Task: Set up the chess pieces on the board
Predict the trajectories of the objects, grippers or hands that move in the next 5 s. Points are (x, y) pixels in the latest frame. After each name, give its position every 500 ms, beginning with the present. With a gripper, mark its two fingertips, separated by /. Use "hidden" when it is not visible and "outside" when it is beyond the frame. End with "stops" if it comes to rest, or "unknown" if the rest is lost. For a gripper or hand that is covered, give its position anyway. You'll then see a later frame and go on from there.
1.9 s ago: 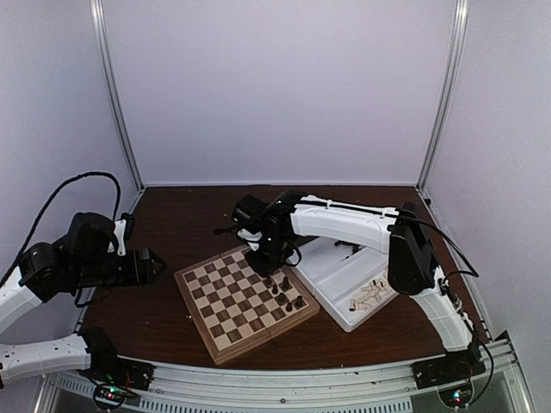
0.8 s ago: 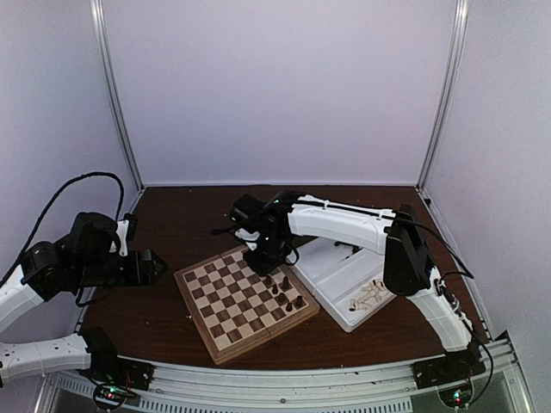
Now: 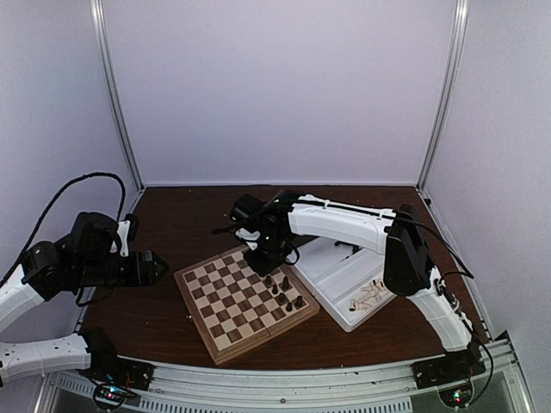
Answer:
robot's left gripper: (144, 269)/(168, 267) (144, 269)/(168, 267) (144, 269)/(168, 268) (140, 261)/(167, 263) (154, 261)/(183, 268) (158, 253)/(187, 263) (156, 254)/(185, 265) (155, 256)/(183, 268) (155, 257)/(184, 270) (146, 259)/(175, 270) (145, 263)/(173, 272)
robot's right gripper: (263, 271)/(266, 269) (264, 271)/(267, 269) (261, 273)/(271, 266) (267, 236)/(278, 229) (334, 235)/(345, 230) (338, 226)/(350, 225) (343, 222)/(353, 225) (336, 238)/(344, 241) (337, 241)/(344, 243) (350, 238)/(353, 240) (342, 244)/(346, 245)

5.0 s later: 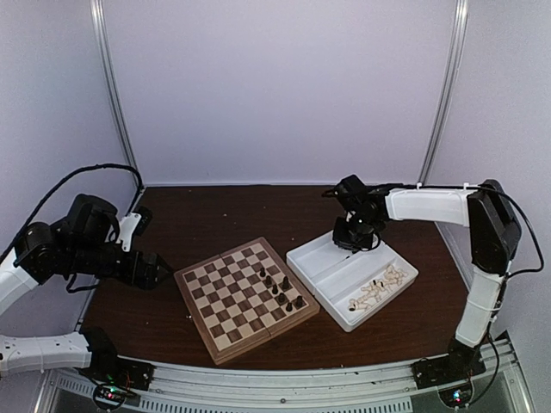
tall dark chess piece: hidden (320, 250) (300, 251) (265, 255) (250, 252) (245, 252) (242, 252) (228, 250) (218, 265) (219, 287) (217, 293)
tall dark chess piece: hidden (326, 256) (310, 258) (277, 262) (264, 261) (259, 261) (258, 262) (260, 264) (261, 269) (268, 273) (273, 282)
robot's left gripper: (146, 264)/(173, 273) (171, 270)/(192, 277) (196, 256)/(212, 268) (232, 251)/(241, 241) (237, 250)/(243, 235) (239, 256)/(244, 244) (241, 252)/(243, 248) (229, 249)/(230, 247) (208, 254)/(211, 255) (217, 282)/(220, 284) (214, 288)/(217, 289)
robot's right gripper: (341, 245)/(345, 246) (328, 260)/(331, 261) (318, 264)/(320, 264) (290, 272)/(292, 271) (273, 271)/(275, 269) (270, 271)/(271, 269) (268, 271)/(269, 269) (267, 272)/(268, 271) (269, 276)/(271, 275) (276, 280)/(277, 278) (282, 292)/(284, 290)

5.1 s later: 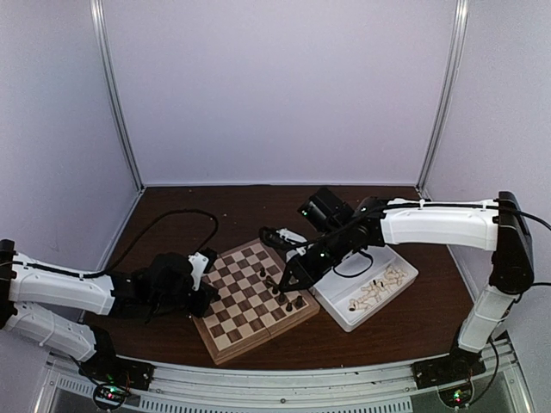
tall dark chess piece: (274, 285) (273, 285) (265, 278) (253, 291) (244, 293) (235, 295) (235, 286) (235, 277) (238, 267) stops
robot's left gripper: (214, 289)/(216, 291) (205, 281)/(220, 290) (203, 255)/(217, 269) (227, 276)/(230, 315) (234, 278)/(234, 315) (239, 290)/(238, 310) (238, 295)/(238, 303) (238, 268)/(240, 274) (238, 265)/(240, 270) stops
robot's right gripper: (280, 291)/(282, 289) (280, 291)/(283, 290) (274, 283)/(276, 281) (261, 297)/(263, 295) (250, 302)/(252, 301) (244, 301)/(246, 300) (242, 301)/(247, 299) (234, 277)/(247, 275) (235, 255)/(244, 257) (240, 258)/(248, 260) (240, 262)/(247, 263)

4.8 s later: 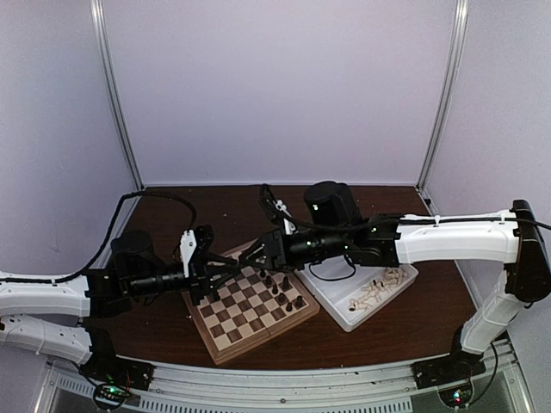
tall dark chess piece: (239, 264) (239, 265) (247, 275) (270, 262) (282, 258) (280, 264) (276, 263) stops
robot's left gripper: (237, 264)/(239, 270) (237, 264)/(239, 269) (227, 251)/(238, 273) (184, 248)/(210, 264) (167, 262)/(198, 272) (171, 268)/(201, 278) (172, 270)/(202, 280) (172, 273)/(203, 283) (173, 275)/(204, 285) stops
robot's right gripper: (239, 260)/(248, 262) (242, 265)/(245, 265) (254, 269)/(257, 269) (287, 247)/(290, 245) (282, 254)/(285, 252) (282, 260)/(285, 258) (276, 258)/(279, 256) (275, 259)/(278, 257) (275, 262)/(277, 259) (271, 263)/(279, 255) (280, 227)/(291, 219)

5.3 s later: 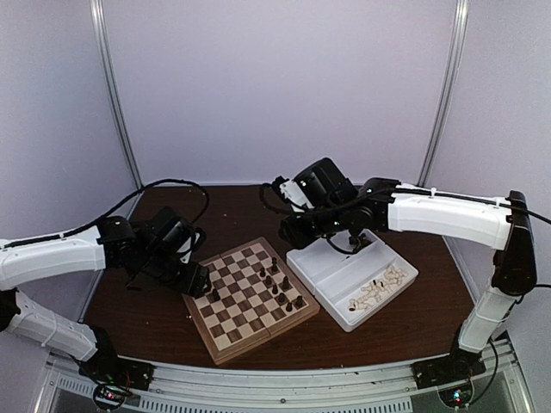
tall dark chess piece: (216, 294) (216, 294) (216, 294) (215, 300) (210, 323) (206, 325) (203, 324) (203, 322) (204, 318) (203, 313) (215, 303)
robot's left gripper: (186, 280)/(210, 288) (202, 285)/(219, 291) (207, 292)/(218, 295) (215, 289)/(220, 291) (212, 281)/(219, 284) (197, 292)/(212, 299) (193, 313)/(208, 324) (189, 314)/(202, 323) (198, 321)/(203, 325) (198, 321)/(201, 323) (208, 304)/(211, 305)
robot's right gripper: (281, 233)/(293, 226) (282, 239)/(293, 232) (283, 241)/(294, 234) (284, 243)/(295, 236) (286, 247)/(297, 239) (292, 257)/(303, 250) (290, 262)/(300, 255) (289, 262)/(300, 256) (287, 263)/(298, 257) (283, 267)/(294, 260) (260, 298)/(270, 283)

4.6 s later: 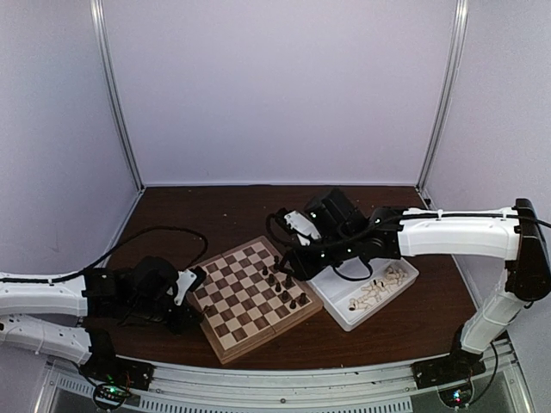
tall dark chess piece: (203, 312) (218, 300) (225, 296) hidden hidden hidden hidden hidden hidden hidden hidden
robot's left gripper: (199, 317)/(202, 319) (211, 301)/(213, 301) (220, 307)/(222, 308) (221, 311)/(223, 312) (221, 311)/(223, 312) (219, 308)/(227, 309) (198, 285)/(211, 286) (205, 273)/(214, 276) (211, 277)/(217, 280) (210, 275)/(213, 277) (212, 276)/(213, 277)
robot's right gripper: (279, 270)/(289, 263) (255, 306)/(264, 283) (237, 318)/(237, 289) (231, 312)/(229, 297) (232, 315)/(230, 300) (232, 310)/(231, 303) (223, 300)/(224, 293) (211, 293)/(213, 286) (210, 290)/(213, 284) (211, 288)/(214, 282) (212, 292)/(217, 280)

